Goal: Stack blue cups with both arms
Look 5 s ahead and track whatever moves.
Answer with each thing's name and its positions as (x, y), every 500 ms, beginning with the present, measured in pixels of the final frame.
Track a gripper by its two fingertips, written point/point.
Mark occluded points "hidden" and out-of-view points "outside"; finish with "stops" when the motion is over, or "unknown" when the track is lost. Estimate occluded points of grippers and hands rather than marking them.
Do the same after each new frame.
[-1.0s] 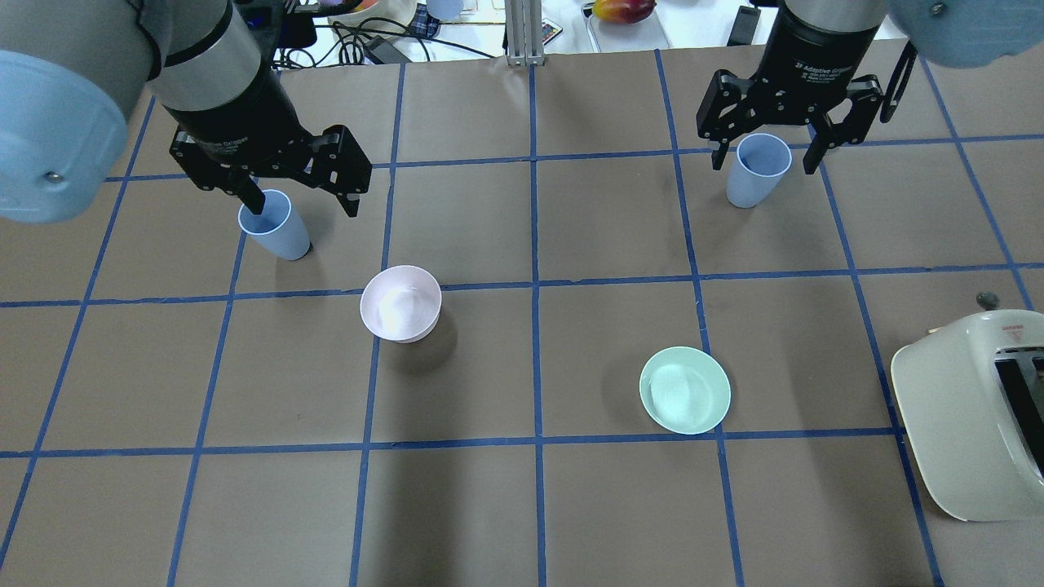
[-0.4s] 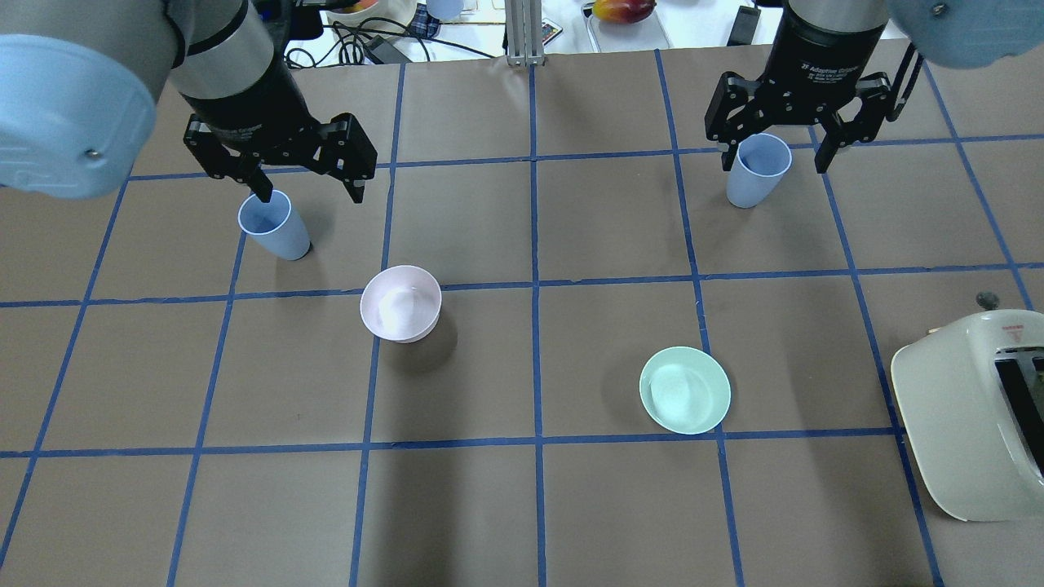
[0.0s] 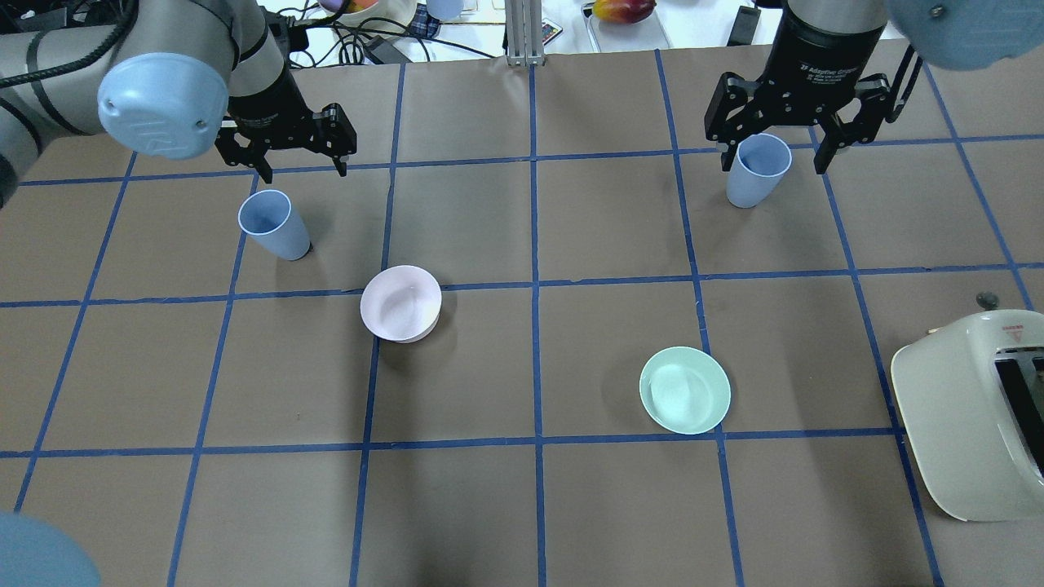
blue cup: (276, 225) (276, 225) (276, 225) (310, 198) (418, 177) (490, 160) (511, 162) (518, 169) stops
blue cup: (757, 170) (757, 170) (757, 170) (757, 170) (757, 170) (757, 170) (761, 166) (765, 162) (739, 130) (641, 101) (554, 118)
robot's left gripper: (276, 178)/(345, 171) (264, 199)/(322, 191) (287, 216)/(313, 213) (321, 192)/(324, 192) (442, 161)/(445, 161) (513, 137)/(516, 137) (535, 158)/(539, 158) (518, 157)/(555, 151) (460, 134)/(529, 132) (346, 147)/(426, 153) (310, 197)/(390, 201)
robot's right gripper: (728, 166)/(813, 169) (739, 161)/(823, 165) (764, 134)/(839, 136) (772, 133)/(837, 133) (765, 147)/(826, 148) (767, 161)/(825, 163) (781, 172)/(810, 173) (793, 164)/(797, 164) (770, 128)/(774, 128) (666, 100)/(669, 101) (574, 121)/(577, 122)

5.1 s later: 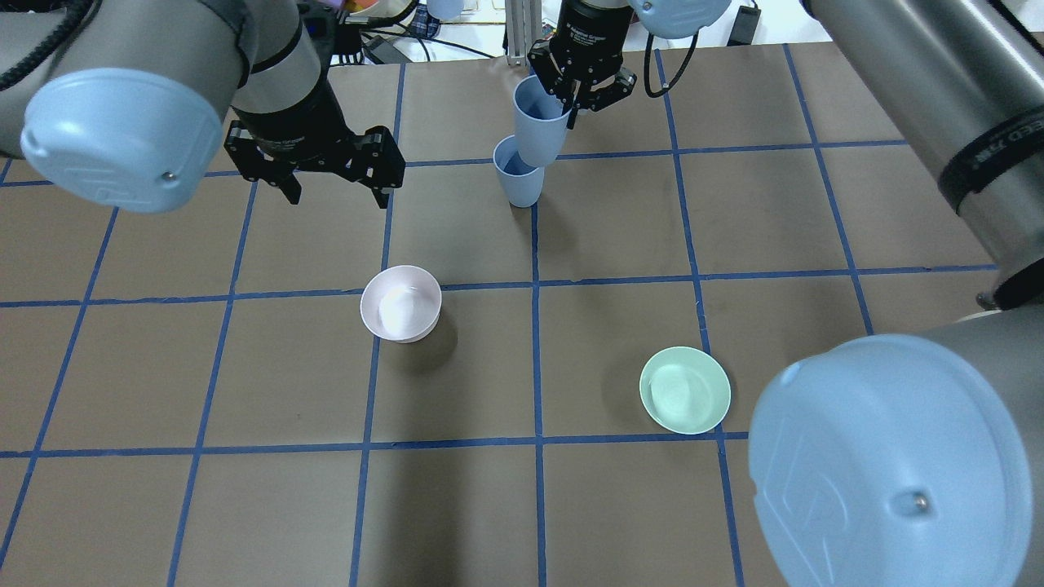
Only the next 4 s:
blue cup: (540, 121) (526, 126) (516, 132) (516, 141) (517, 149) stops
robot's left gripper: (302, 198)/(382, 201) (254, 184)/(336, 183) (255, 180)/(336, 178) (251, 178)/(333, 176) (251, 178)/(333, 176) (252, 180)/(334, 177) (267, 180)/(346, 176) stops
robot's right gripper: (568, 123)/(571, 124) (551, 128)/(554, 129) (541, 135)/(544, 136) (543, 135)/(549, 138) (541, 115)/(585, 130) (594, 102)/(663, 110) (684, 138)/(760, 138) (720, 188)/(801, 188) (714, 190)/(795, 192)

